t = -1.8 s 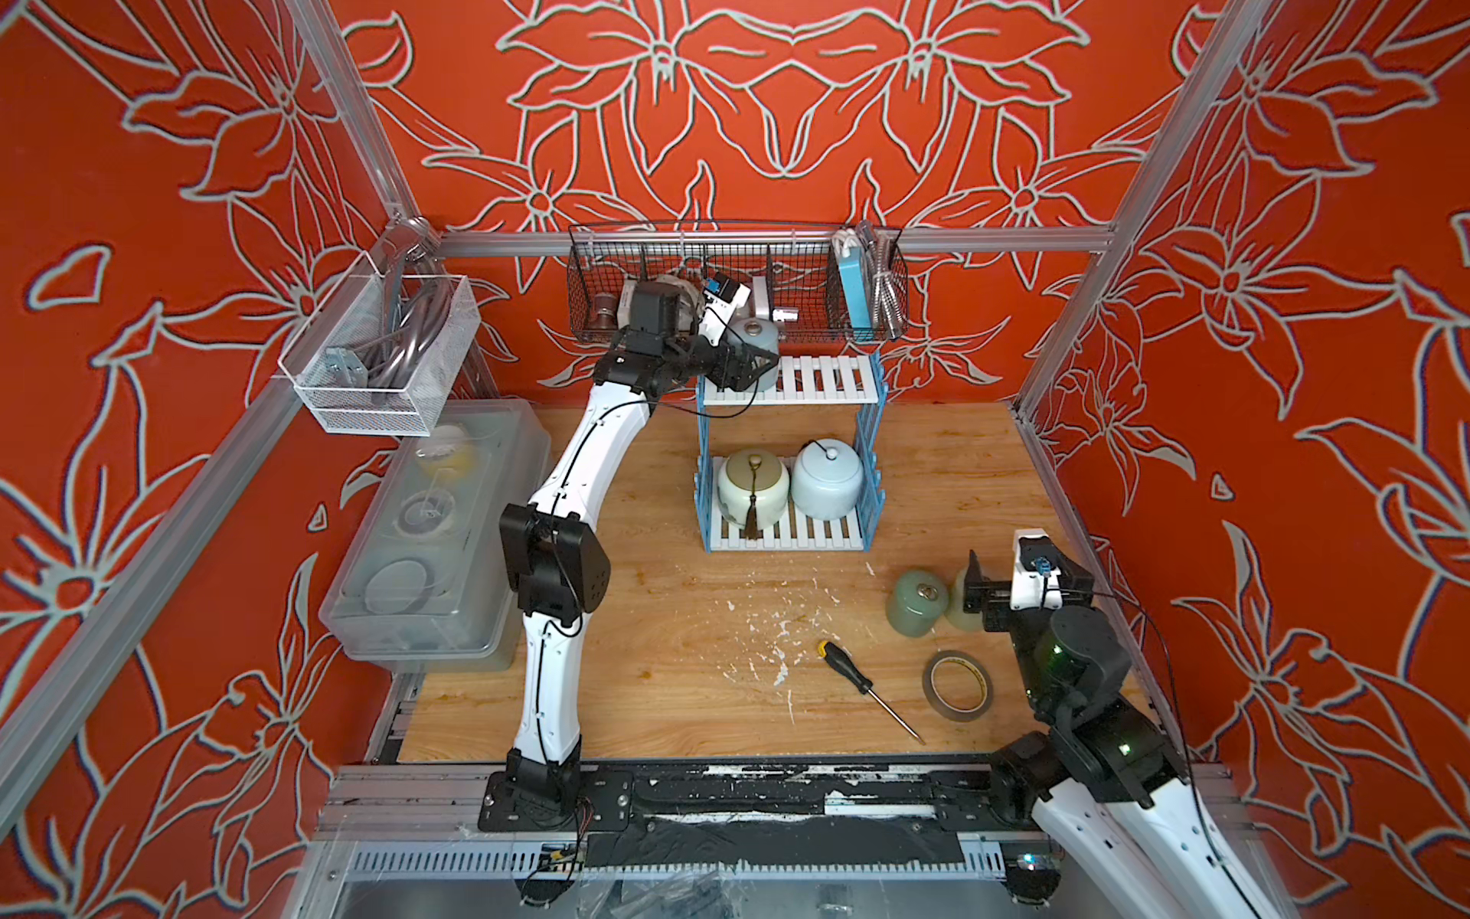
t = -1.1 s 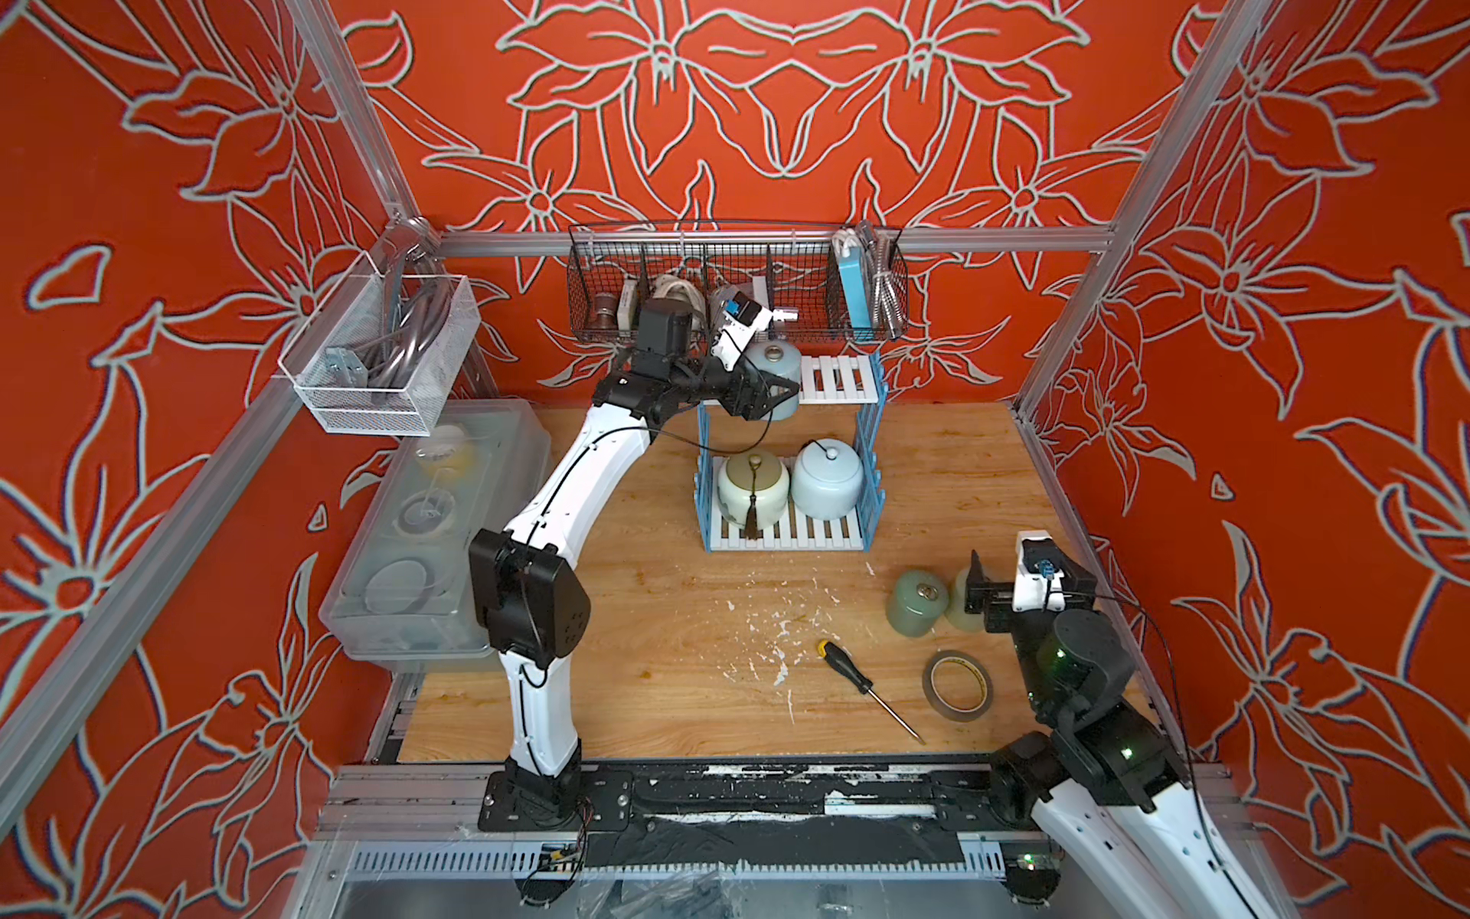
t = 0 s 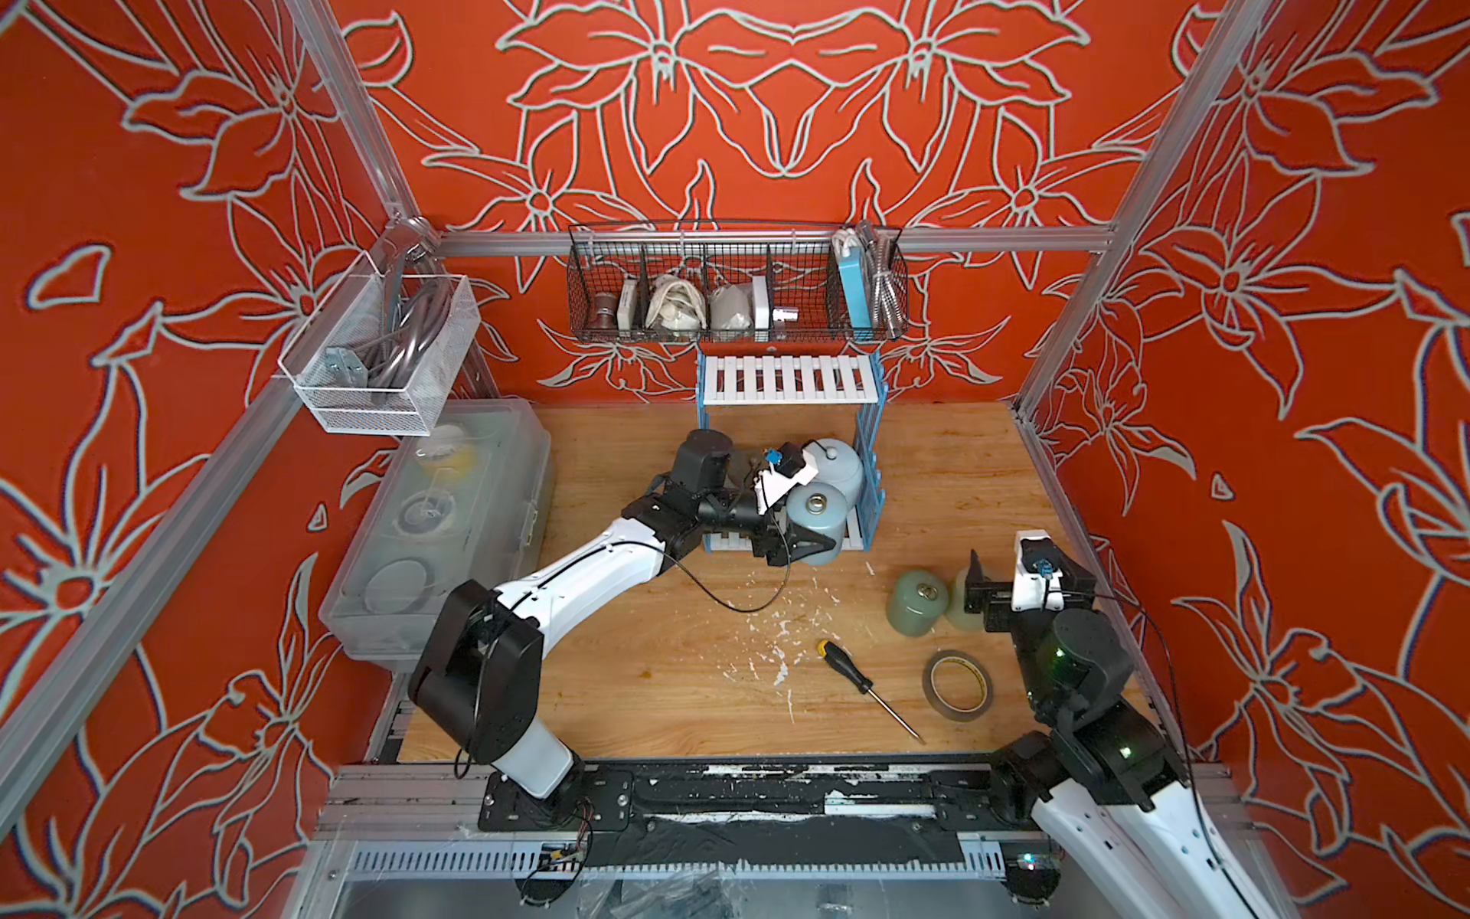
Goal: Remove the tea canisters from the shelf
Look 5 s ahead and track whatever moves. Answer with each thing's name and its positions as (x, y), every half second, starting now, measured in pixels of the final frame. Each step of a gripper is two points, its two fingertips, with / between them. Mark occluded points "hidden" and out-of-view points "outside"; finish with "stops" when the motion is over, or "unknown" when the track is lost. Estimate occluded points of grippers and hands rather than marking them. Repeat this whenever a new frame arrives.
small blue-grey tea canister: (818, 519) (841, 547) (852, 577) (859, 595) stops
robot's left gripper: (821, 499)/(833, 543) (847, 526)/(853, 571) (861, 558)/(863, 604) (867, 577)/(868, 622) (867, 583)/(869, 629) (868, 574)/(872, 620) (869, 568)/(873, 622) (873, 561)/(878, 617) (877, 546)/(884, 601) (844, 550)/(860, 605) (790, 532)/(818, 592)

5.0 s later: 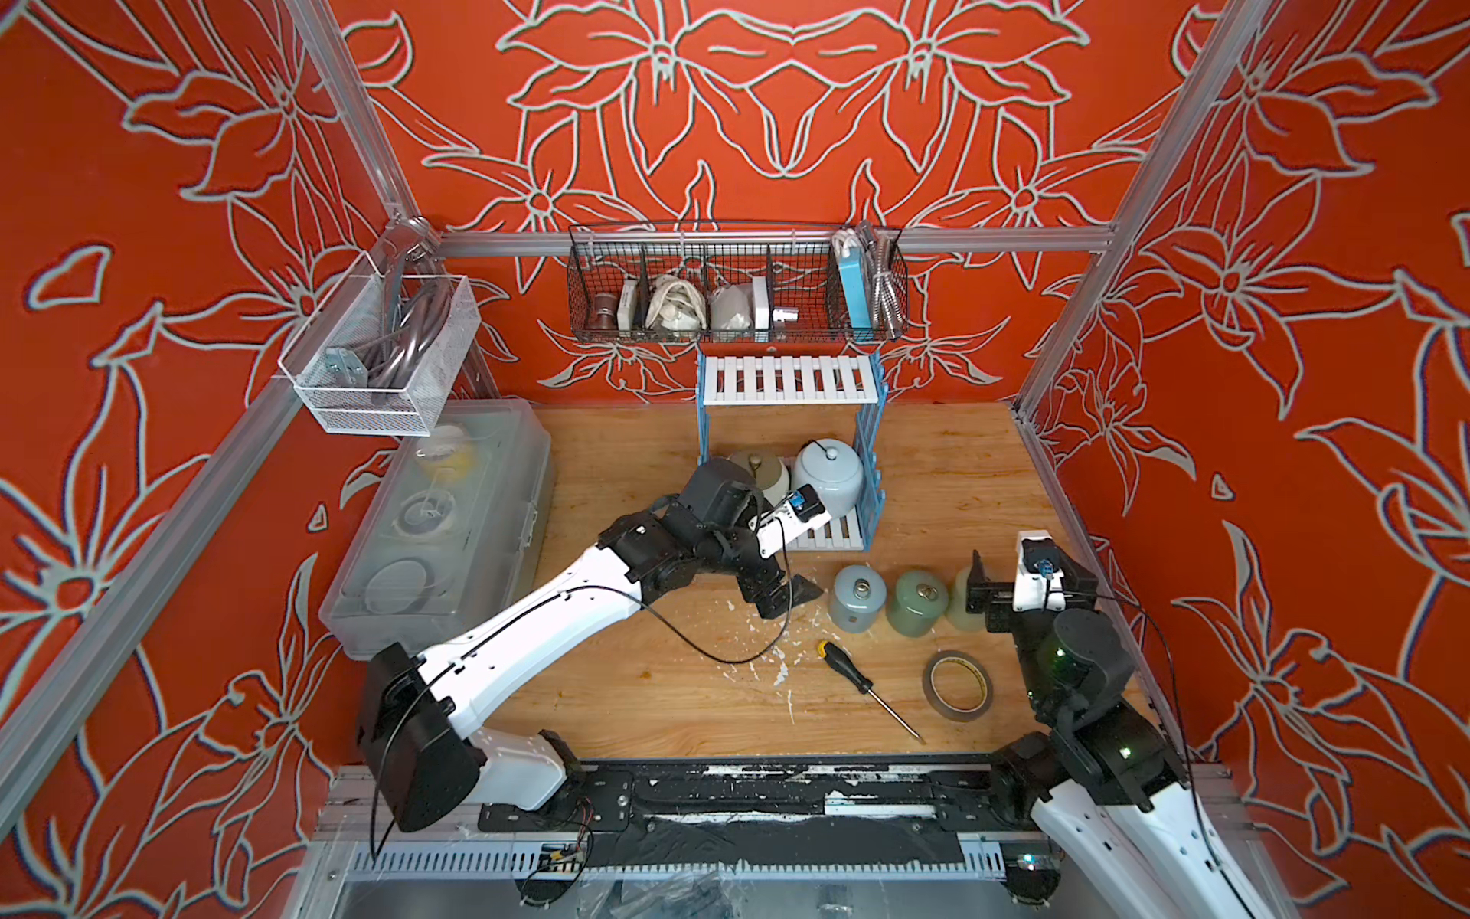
robot's left gripper: (790, 532)/(818, 592) (701, 506)/(745, 551) (640, 508)/(694, 535) (597, 521)/(654, 533) stops
robot's right gripper: (976, 553)/(1054, 549) (970, 551)/(1046, 545) (939, 525)/(1010, 514) (893, 491)/(955, 483) (837, 475)/(893, 465) (811, 454)/(861, 447) (800, 445)/(845, 441) (803, 439)/(843, 439) (821, 435)/(827, 435) (817, 438)/(826, 437) (814, 453)/(824, 452)

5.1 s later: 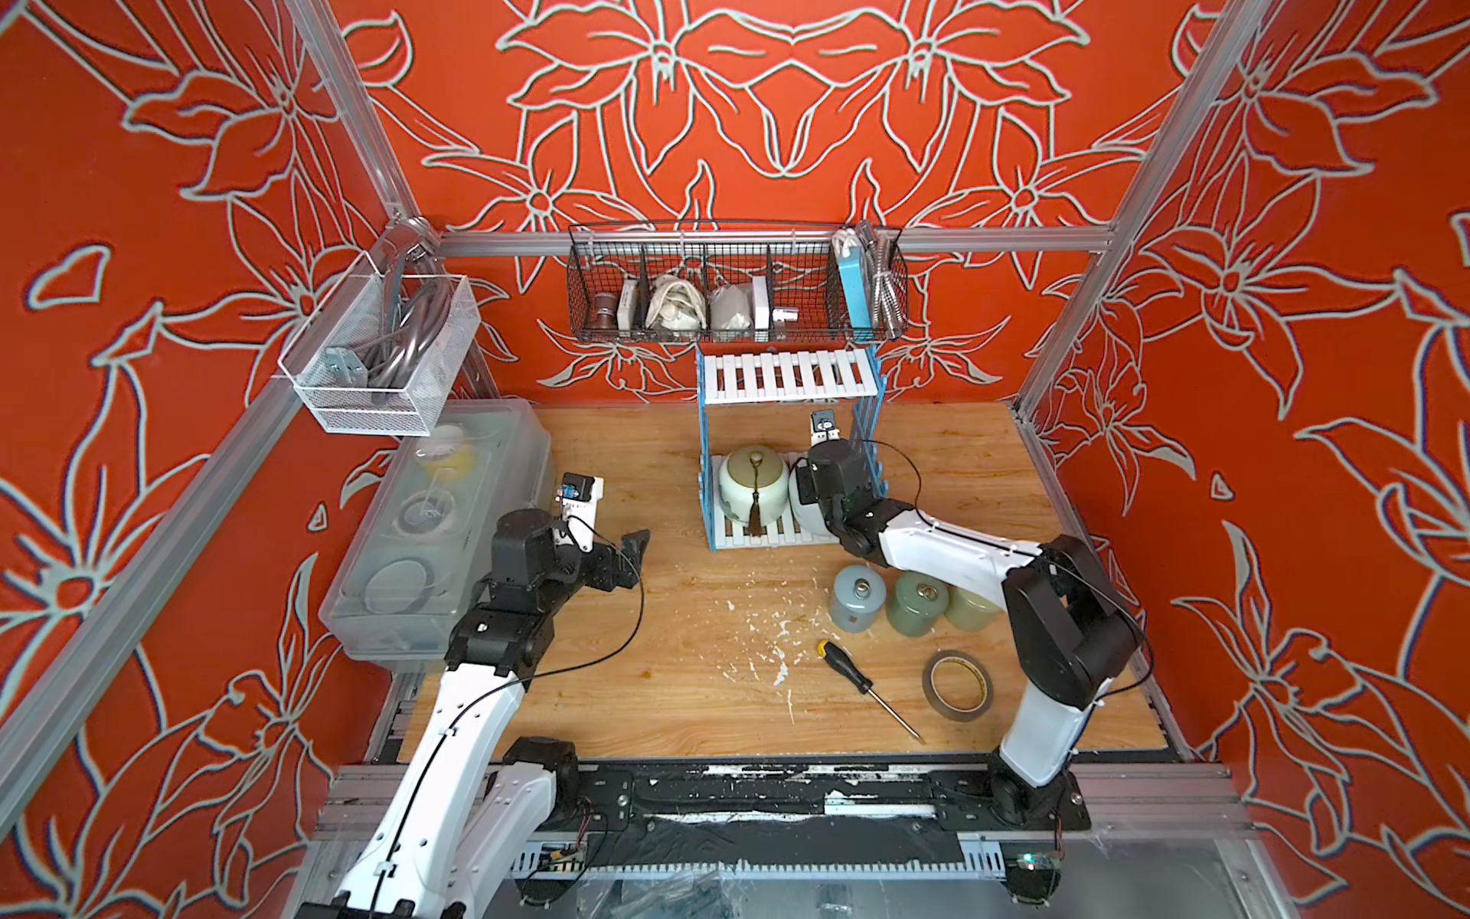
large pale blue tea canister: (827, 492) (818, 482) (804, 531) (783, 579) (774, 594) stops
robot's left gripper: (588, 520)/(647, 534) (587, 521)/(646, 534) (588, 521)/(647, 534) (590, 522)/(648, 535) (589, 521)/(648, 535) (590, 522)/(648, 535) (591, 522)/(649, 535) (602, 520)/(658, 537) (650, 516)/(695, 548) (697, 496)/(732, 541) (730, 483)/(764, 524)
robot's right gripper: (813, 453)/(823, 451) (808, 440)/(819, 437) (795, 475)/(806, 472) (767, 533)/(777, 528) (757, 552)/(766, 547) (759, 556)/(767, 552) (759, 568)/(769, 562) (759, 567)/(797, 544) (829, 551)/(888, 523) (929, 549)/(1003, 530) (980, 564)/(1062, 555)

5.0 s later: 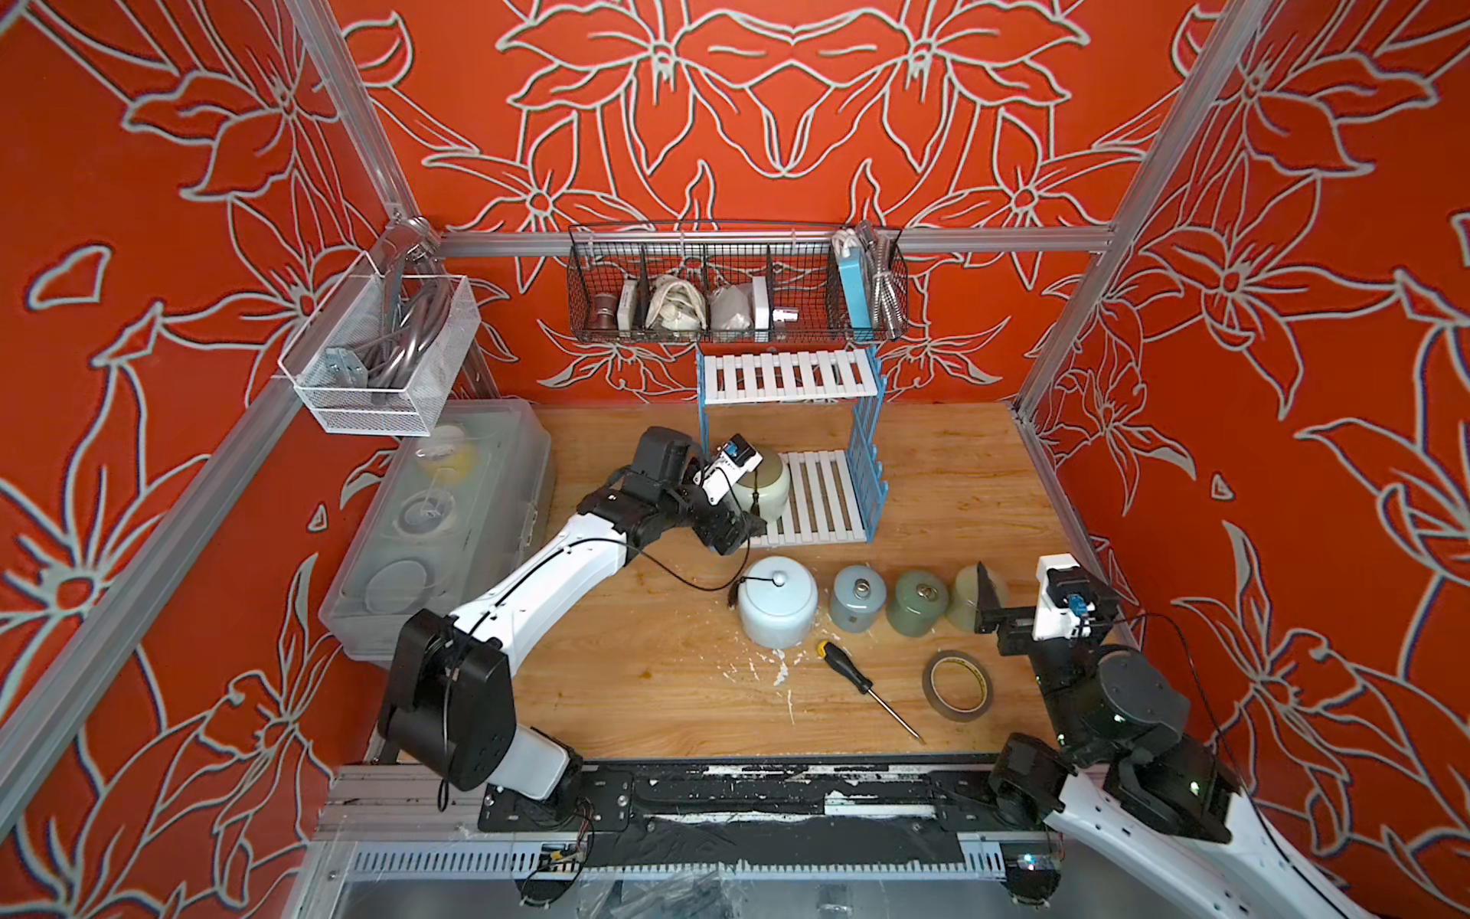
cream tea canister with tassel: (756, 485) (756, 485) (756, 485) (756, 485) (751, 489) (749, 496) (758, 487) (769, 476) (748, 484) (705, 529) (673, 578)
robot's left gripper: (730, 483)/(764, 523) (744, 463)/(777, 493) (745, 450)/(775, 475) (754, 446)/(772, 463) (756, 456)/(763, 463) (757, 463)/(764, 470) (766, 457)/(773, 465) (772, 431)/(780, 439) (753, 433)/(761, 443) (699, 484)/(707, 495) (666, 536)/(674, 546)

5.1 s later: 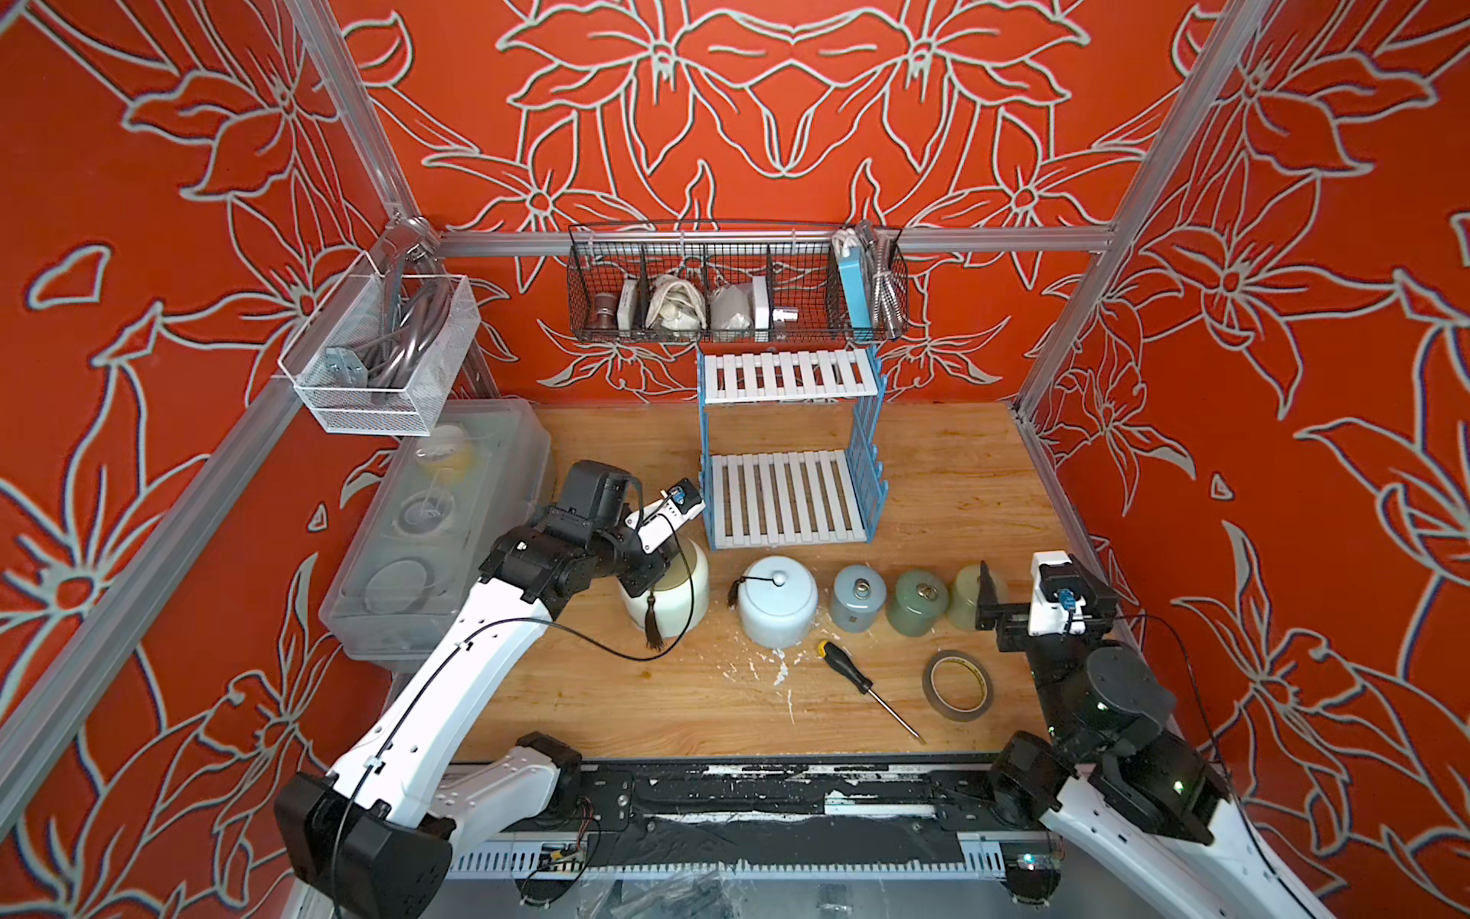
robot's left gripper: (668, 540)/(675, 550) (677, 549)/(683, 560) (683, 562)/(688, 572) (686, 565)/(692, 577) (677, 530)/(701, 568) (627, 492)/(678, 526) (605, 514)/(659, 532) (603, 526)/(656, 540) (590, 538)/(643, 544) (583, 543)/(637, 546) (576, 543)/(630, 543)
robot's right gripper: (983, 563)/(1065, 557) (979, 563)/(1061, 556) (980, 563)/(1062, 556) (982, 562)/(1064, 556) (979, 563)/(1061, 556) (961, 553)/(1040, 543) (957, 518)/(1032, 513) (956, 531)/(1023, 535) stops

